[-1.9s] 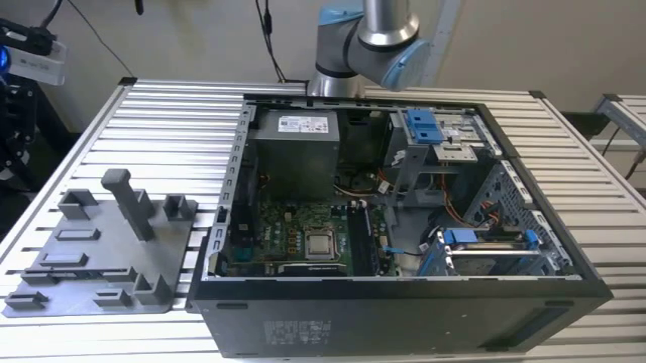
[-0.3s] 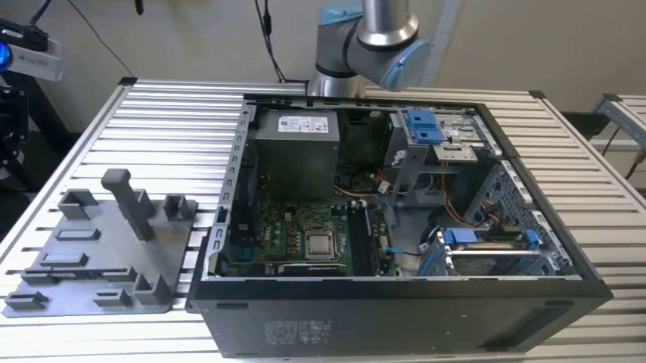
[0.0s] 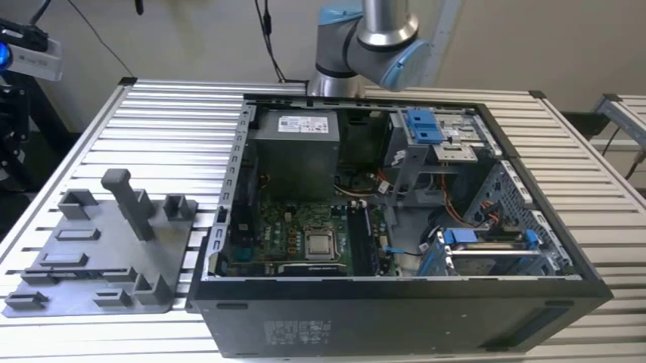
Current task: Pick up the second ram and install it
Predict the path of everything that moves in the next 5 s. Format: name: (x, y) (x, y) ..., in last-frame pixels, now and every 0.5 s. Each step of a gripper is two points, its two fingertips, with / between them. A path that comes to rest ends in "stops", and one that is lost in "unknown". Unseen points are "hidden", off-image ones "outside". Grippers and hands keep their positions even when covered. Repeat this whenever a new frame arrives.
gripper: (17, 189)/(16, 191) (23, 182)/(10, 198) (25, 179)/(7, 201) (25, 179)/(7, 201) (25, 179)/(7, 201) (27, 181)/(8, 203) (30, 185)/(12, 206) (33, 189)/(16, 210) (36, 192)/(19, 213) (39, 195)/(22, 217) (41, 199)/(24, 221)

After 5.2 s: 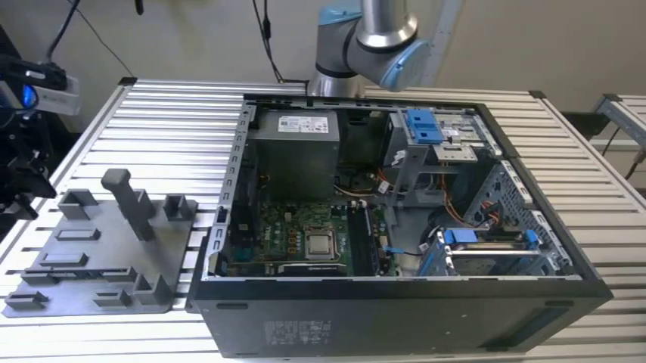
gripper: (42, 201)/(26, 222) (44, 204)/(29, 226) (45, 207)/(31, 228) (45, 207)/(31, 229) (46, 208)/(33, 230) (48, 212)/(34, 234) (50, 216)/(37, 238) (53, 220)/(40, 241) (55, 224)/(43, 246) (59, 228)/(47, 250) (61, 232)/(50, 253)

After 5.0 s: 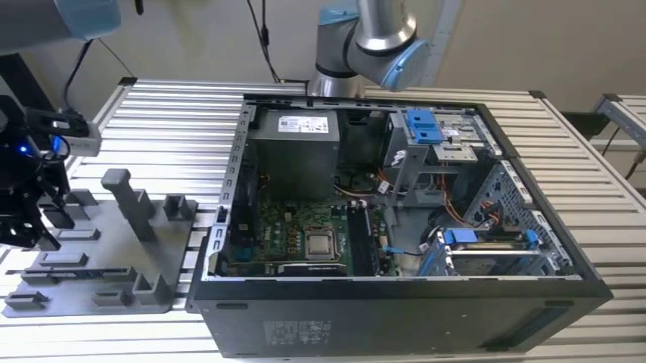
gripper: (61, 232)/(50, 253) (63, 237)/(51, 258) (64, 241)/(53, 263) (67, 245)/(55, 267) (68, 247)/(57, 269) (69, 248)/(58, 269) (69, 248)/(58, 269) (69, 248)/(58, 269) (71, 251)/(61, 272) (73, 255)/(63, 277) (73, 262)/(63, 284)

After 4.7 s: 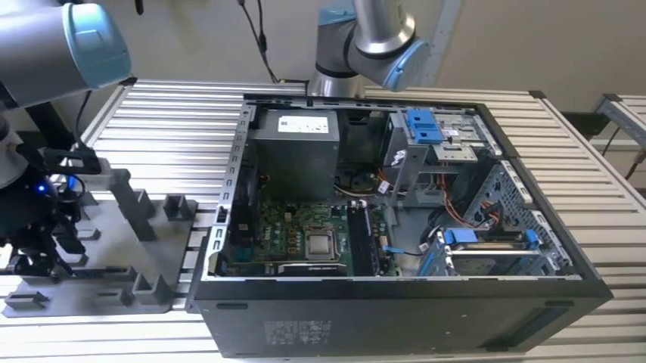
gripper: (73, 258)/(63, 279) (74, 263)/(64, 285) (74, 265)/(65, 287) (76, 267)/(67, 289) (76, 267)/(67, 289) (75, 270)/(69, 286) (73, 277)/(72, 280) stops

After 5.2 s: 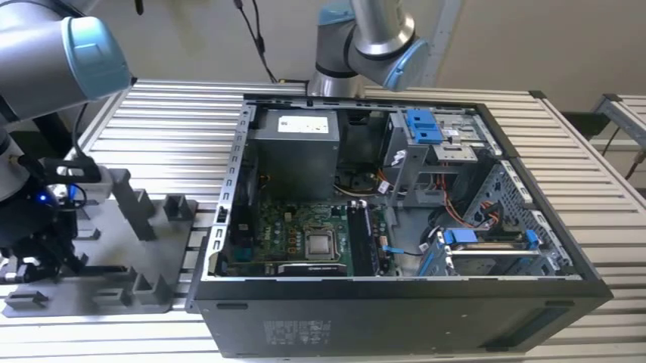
RAM module: (77, 272) (75, 270) (73, 267) (71, 264) (69, 262) (67, 259) (65, 256) (62, 252) (58, 248) (55, 244) (53, 241)
gripper: (71, 275)/(69, 277) (69, 273)/(67, 275) (66, 270)/(64, 273) (63, 267)/(61, 269) (60, 264)/(58, 267) (58, 262)/(56, 264) (55, 259)/(53, 262) (51, 255)/(50, 258) (47, 251)/(45, 254) (43, 247)/(41, 250) (40, 244)/(38, 247)

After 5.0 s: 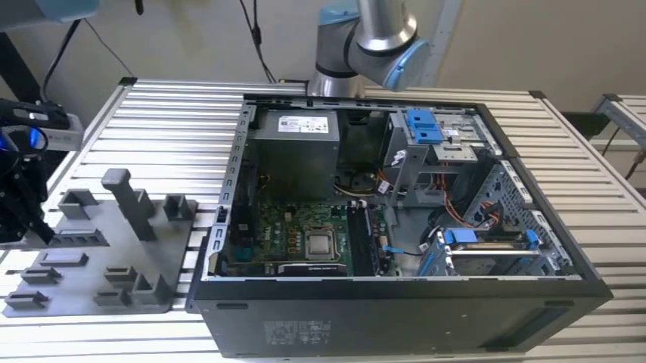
RAM module: (53, 241) (50, 238) (48, 236) (46, 233) (43, 230) (39, 226) (36, 221) (32, 217) (28, 213) (24, 208) (20, 204)
gripper: (40, 244)/(38, 247) (37, 242)/(36, 245) (35, 239)/(33, 242) (32, 236)/(31, 239) (29, 233)/(27, 236) (25, 229)/(23, 232) (20, 224)/(18, 227) (16, 220)/(14, 223) (11, 216)/(9, 219) (7, 211)/(5, 214) (2, 206)/outside

